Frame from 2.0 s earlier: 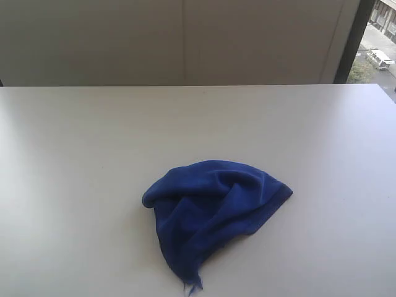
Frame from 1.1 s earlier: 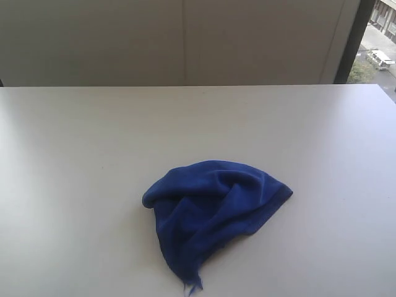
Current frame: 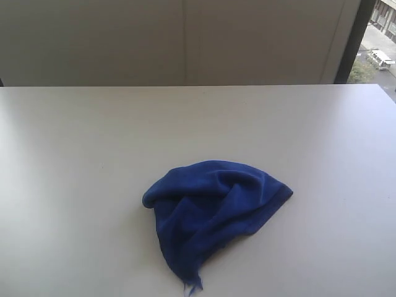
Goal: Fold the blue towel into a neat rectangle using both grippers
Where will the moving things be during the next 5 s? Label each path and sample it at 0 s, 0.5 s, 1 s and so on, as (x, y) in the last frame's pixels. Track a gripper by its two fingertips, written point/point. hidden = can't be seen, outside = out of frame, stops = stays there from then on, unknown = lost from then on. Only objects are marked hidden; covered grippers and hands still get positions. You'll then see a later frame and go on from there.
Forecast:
blue towel: (209, 212) (209, 212) (209, 212) (209, 212) (206, 205) (173, 169) (92, 125) (91, 124) (93, 123) (95, 122) (97, 122)
robot's left gripper: outside (166, 248)/(168, 251) (182, 258)/(205, 290) (190, 263)/(213, 293) (194, 265)/(196, 269) (94, 46)/(97, 51) outside outside outside outside outside
robot's right gripper: outside outside outside outside outside outside outside outside outside (247, 173)/(247, 173) (216, 197)/(216, 197)

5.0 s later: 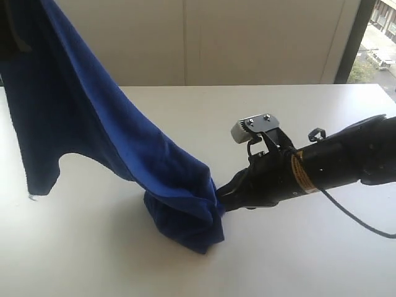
blue towel: (97, 122) (99, 124) (99, 124) (99, 124) (133, 124) (166, 124) (186, 164) (193, 205) (174, 211) (175, 215) (176, 217)
robot's left gripper: outside outside outside outside outside outside outside outside outside (4, 156)/(7, 159) outside/(24, 163)
robot's right gripper: (216, 197)/(216, 197) (306, 150)/(306, 149) (255, 225)/(256, 225) (218, 234)/(224, 221) (226, 218)/(227, 217) (341, 105)/(342, 104) outside outside (310, 140)/(311, 139) (275, 145)/(275, 145) (255, 139)/(276, 115)

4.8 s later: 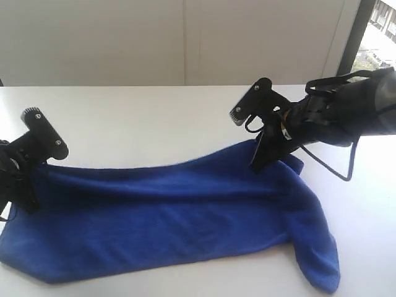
blue towel: (176, 217) (176, 218) (176, 218) (176, 218) (176, 219) (171, 235) (167, 244) (168, 244) (172, 243) stops
robot's left gripper: (5, 153)/(16, 164) (93, 154)/(117, 182) (156, 209)/(158, 211) (113, 153)/(115, 154) (178, 229)/(180, 231) (122, 277)/(123, 280) (127, 236)/(128, 239) (126, 242)/(127, 244) (125, 255)/(126, 257) (128, 254)/(129, 256) (133, 253)/(134, 255)
robot's right gripper: (260, 146)/(270, 134) (302, 115)/(334, 92) (347, 159)/(356, 154) (342, 171)/(342, 171) (341, 171)/(342, 170) (339, 170)/(339, 170) (300, 173)/(300, 173) (285, 197)/(285, 197) (321, 190)/(321, 190) (323, 184)/(323, 184) (311, 225)/(312, 225)

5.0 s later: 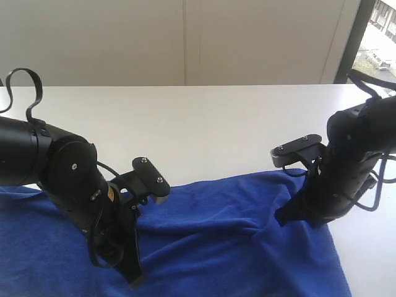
blue towel: (173, 243) (176, 244) (189, 246) (189, 247) (189, 247) (189, 247) (189, 248) (189, 248) stops
robot's left gripper: (133, 253)/(134, 255) (133, 254)/(135, 256) (133, 254)/(135, 256) (100, 187)/(101, 189) (37, 183)/(38, 184) (24, 183)/(25, 184) outside (27, 188)/(28, 189) (46, 207)/(47, 207) (55, 211)/(59, 215) (55, 213)/(57, 216)
robot's right gripper: (311, 225)/(312, 225) (320, 236)/(320, 236) (360, 234)/(360, 234) (343, 188)/(343, 188) (79, 238)/(80, 237) (39, 249)/(39, 249) (54, 253)/(54, 253) (69, 271)/(69, 270) outside outside outside

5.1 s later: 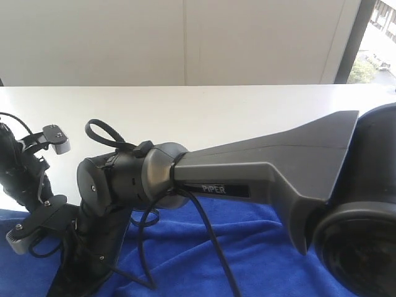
blue towel: (189, 251) (189, 247) (189, 245) (189, 245) (189, 245) (189, 245) (189, 245) (189, 245) (189, 244) (192, 242) (193, 240)
robot's left gripper: (56, 211)/(57, 212) (57, 184)/(58, 185) (52, 156)/(65, 171) (18, 194)/(18, 196) (18, 196)/(19, 197) (9, 179)/(10, 180) (10, 184)/(11, 185) (13, 198)/(15, 199) (14, 202)/(16, 203) (14, 202)/(15, 203) (15, 199)/(16, 200)
robot's right gripper: outside outside outside outside outside (101, 259)/(101, 259) (243, 138)/(243, 138) (299, 165)/(299, 165) (306, 177)/(306, 177) (326, 174)/(326, 174) (337, 171)/(337, 171)

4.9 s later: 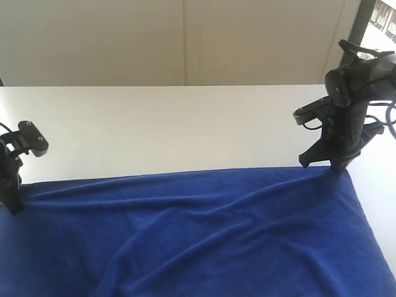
blue towel: (193, 240) (193, 240) (193, 240) (193, 240) (193, 240) (193, 240) (195, 239) (196, 238) (200, 236) stops
robot's left gripper: (15, 200)/(16, 201) (19, 181)/(20, 182) (32, 149)/(34, 149) outside outside outside outside outside outside (1, 230)/(4, 229) (21, 230)/(48, 216)
robot's right gripper: (337, 172)/(337, 172) (338, 143)/(338, 143) (268, 138)/(268, 138) (60, 275)/(60, 275) outside outside outside outside (60, 226)/(73, 214) (170, 148)/(171, 147) (229, 182)/(229, 182)

